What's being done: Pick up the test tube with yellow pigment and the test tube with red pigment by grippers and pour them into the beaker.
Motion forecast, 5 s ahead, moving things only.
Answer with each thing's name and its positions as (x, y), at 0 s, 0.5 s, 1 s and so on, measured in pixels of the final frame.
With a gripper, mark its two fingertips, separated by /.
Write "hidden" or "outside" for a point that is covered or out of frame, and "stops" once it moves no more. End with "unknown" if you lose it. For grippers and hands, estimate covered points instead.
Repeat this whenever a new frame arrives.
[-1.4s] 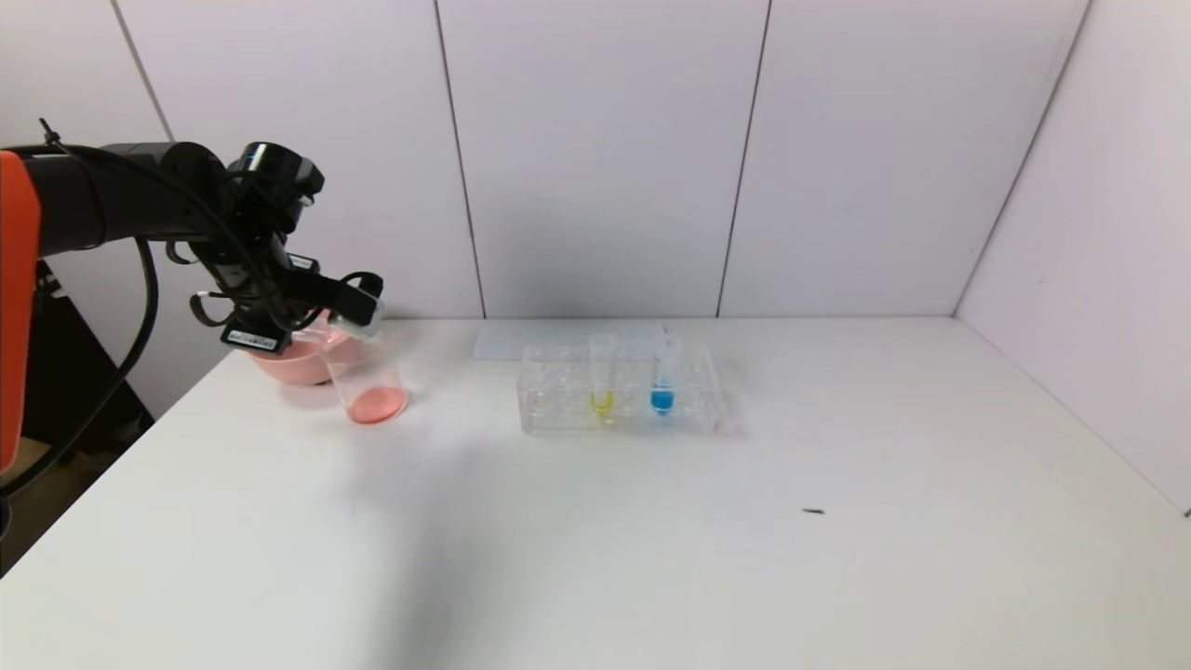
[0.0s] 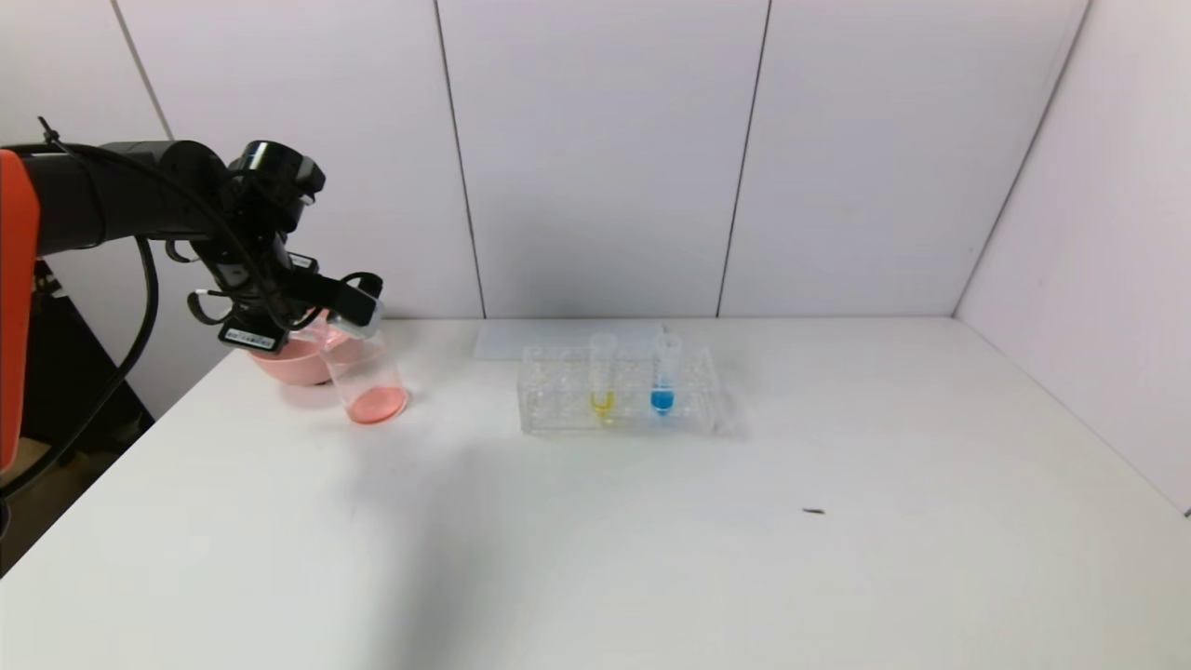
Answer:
clear test tube with red residue: (294, 333) (286, 328) (278, 322) (273, 318) (281, 314) (287, 307) (288, 285) (289, 264) (286, 246) (278, 237) (278, 241)
robot's left gripper: (292, 320)/(285, 336) (290, 316)/(283, 332) (280, 311)/(275, 328) (278, 308)/(277, 326) (286, 302)/(290, 318) (297, 299)/(304, 312) (300, 285)/(310, 295) (297, 264)/(310, 270) (284, 232)/(300, 235) (270, 224)/(288, 227) (269, 226)/(287, 229)

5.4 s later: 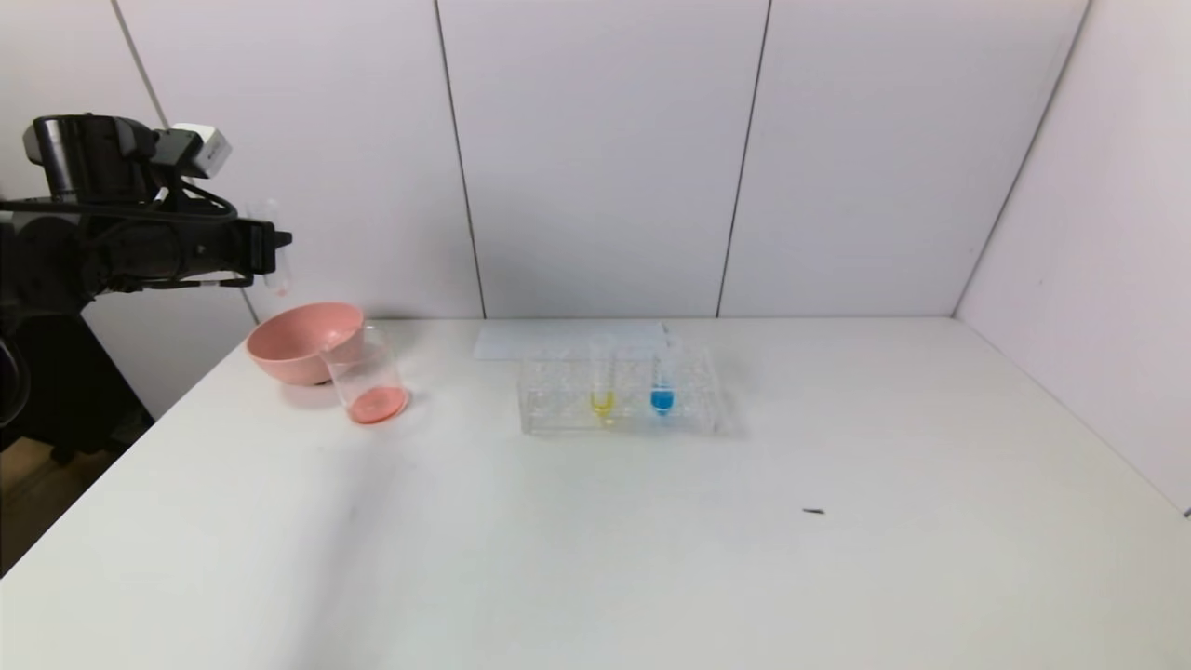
clear test tube with red residue: (274, 247) (283, 258) (292, 269) (296, 287) (296, 304) (303, 318) (314, 332) (316, 337) stops
robot's left gripper: (263, 233)/(281, 235) (266, 239)/(284, 241) (276, 252)/(292, 252) (287, 268)/(303, 269) (286, 286)/(301, 287) (287, 294)/(302, 295) (271, 294)/(316, 295) (255, 280)/(322, 282) (233, 247)/(307, 251) (232, 235)/(312, 241) (266, 245)/(348, 253)

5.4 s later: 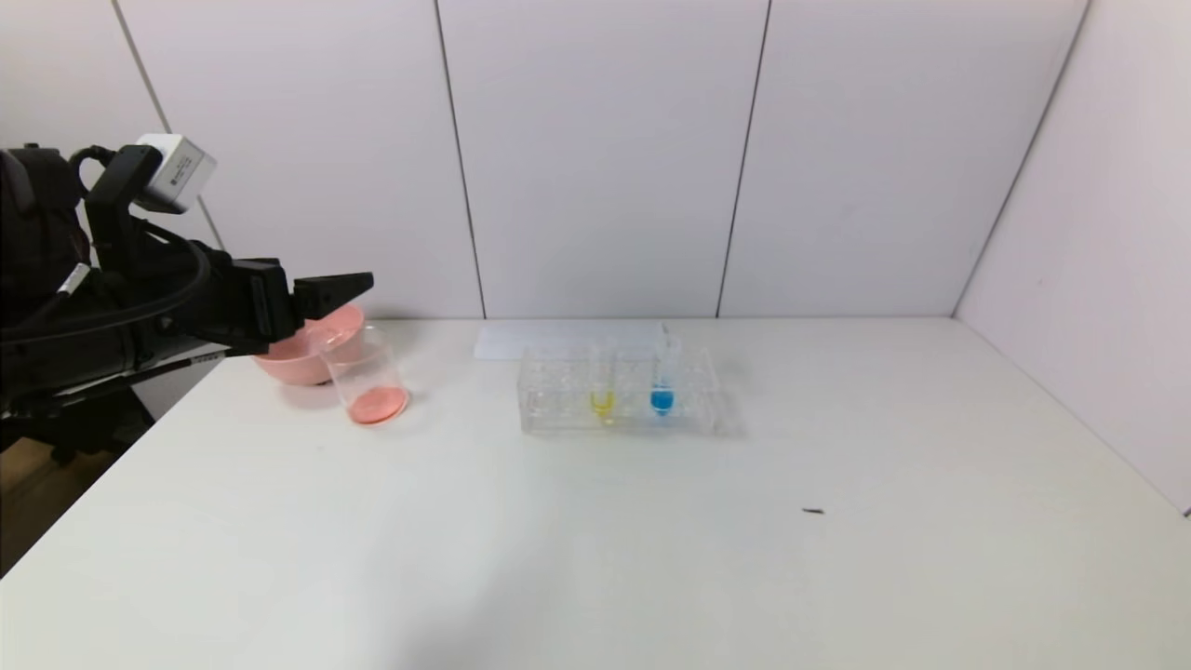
robot's left gripper: (277, 268)/(361, 279) (318, 301)/(400, 321) (343, 321)/(423, 347) (387, 330)/(464, 362) (442, 328)/(516, 360) (491, 334)/(563, 362) (531, 340)/(604, 366) (553, 346)/(626, 369) (569, 345)/(642, 366) stops

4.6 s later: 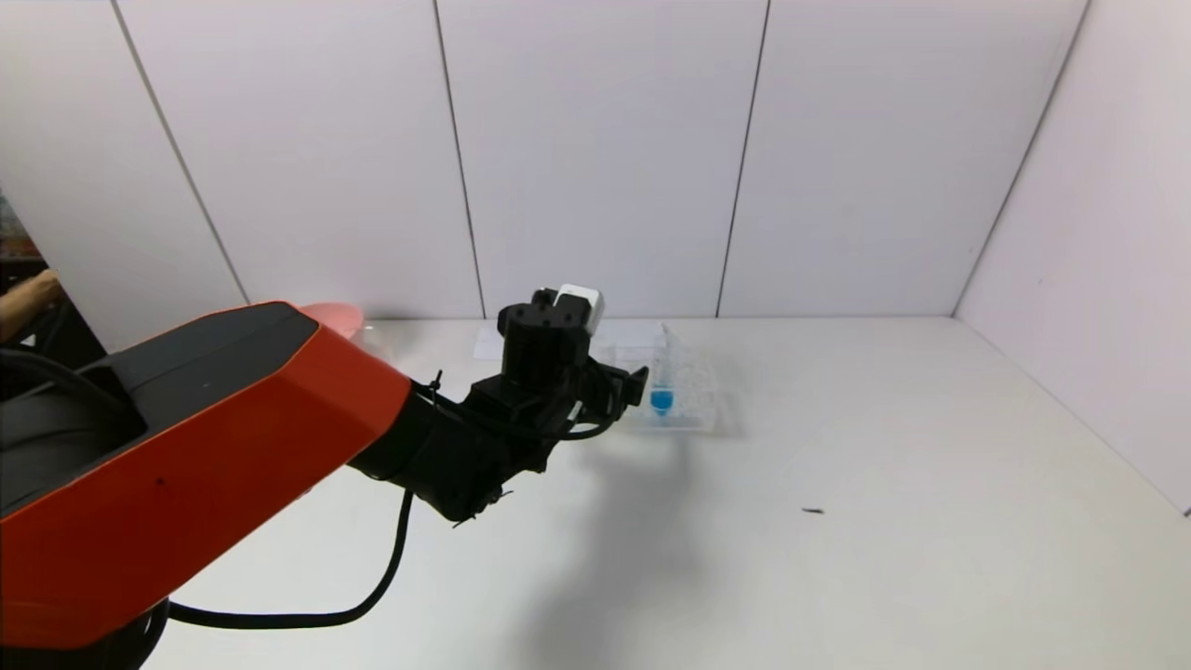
test tube with yellow pigment: (603, 380) (603, 380) (602, 379) (601, 378) (601, 378) (600, 369) (599, 352) (596, 326) (582, 299) (538, 271) (478, 249)
robot's left gripper: (569, 352)/(641, 372) (570, 347)/(641, 366) (572, 350)/(632, 366) (594, 356)/(611, 360) (593, 356)/(610, 360) (592, 348)/(609, 352) (592, 323)/(610, 328) (598, 296)/(617, 301) (583, 269)/(603, 274) (541, 238)/(564, 243) (475, 220)/(498, 224)

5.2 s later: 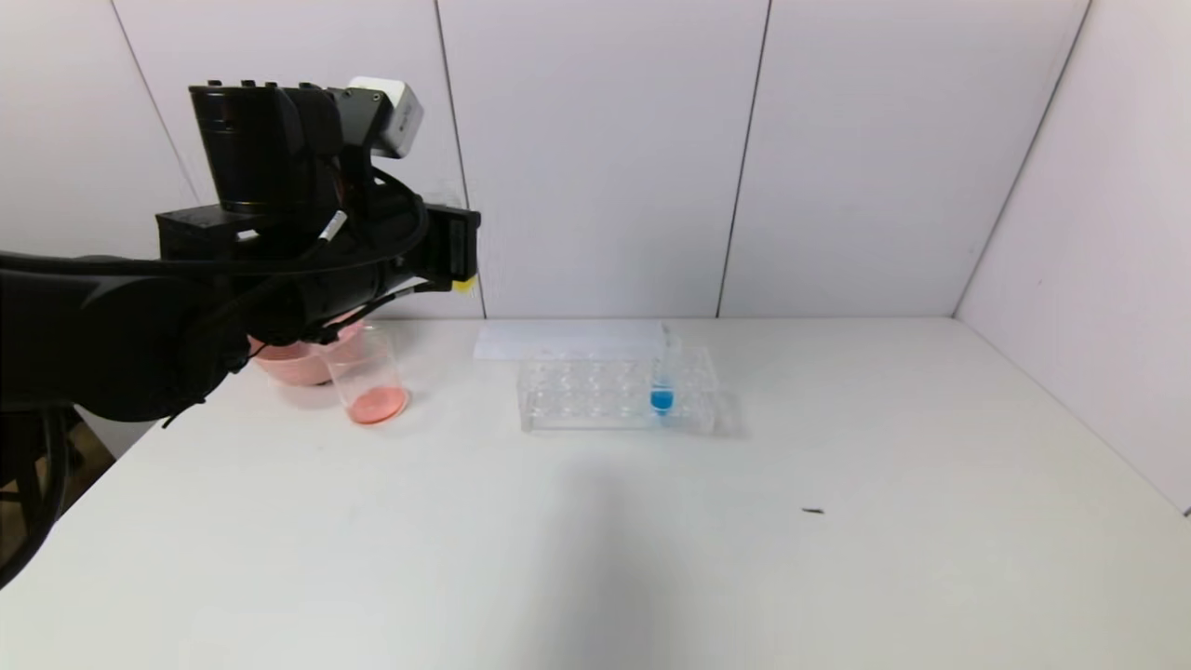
test tube with yellow pigment: (454, 242) (389, 233) (338, 239) (294, 248) (264, 263) (252, 284) (245, 296) (239, 309) (235, 319) (241, 321) (254, 323)
robot's left gripper: (450, 215)/(473, 219) (386, 212)/(409, 215) (332, 218)/(354, 220) (290, 226)/(311, 229) (257, 241)/(278, 243) (248, 266)/(267, 268) (245, 285)/(263, 289) (239, 297)/(256, 304) (243, 301)/(259, 309) (249, 306)/(264, 314) (264, 307)/(278, 317)

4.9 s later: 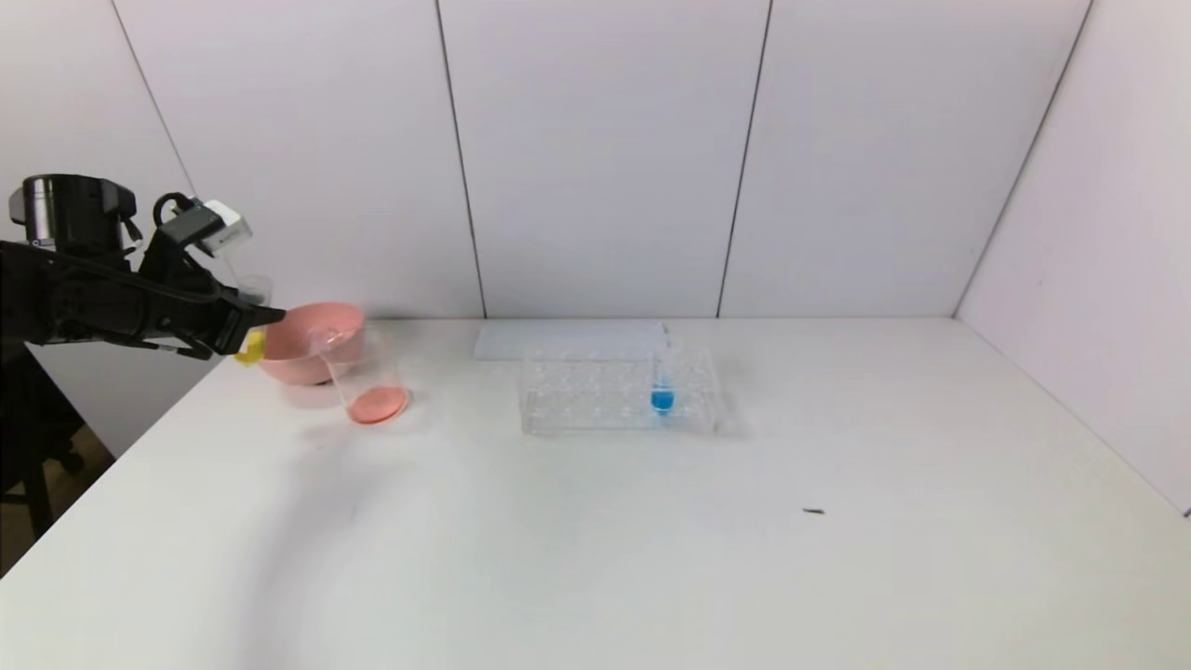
robot's left gripper: (262, 303)/(277, 312) (268, 309)/(280, 320) (271, 316)/(281, 329) (273, 321)/(280, 335) (280, 320)/(286, 334) (272, 327)/(275, 343) (276, 331)/(279, 346) (284, 331)/(286, 347) (291, 329)/(293, 345) stops

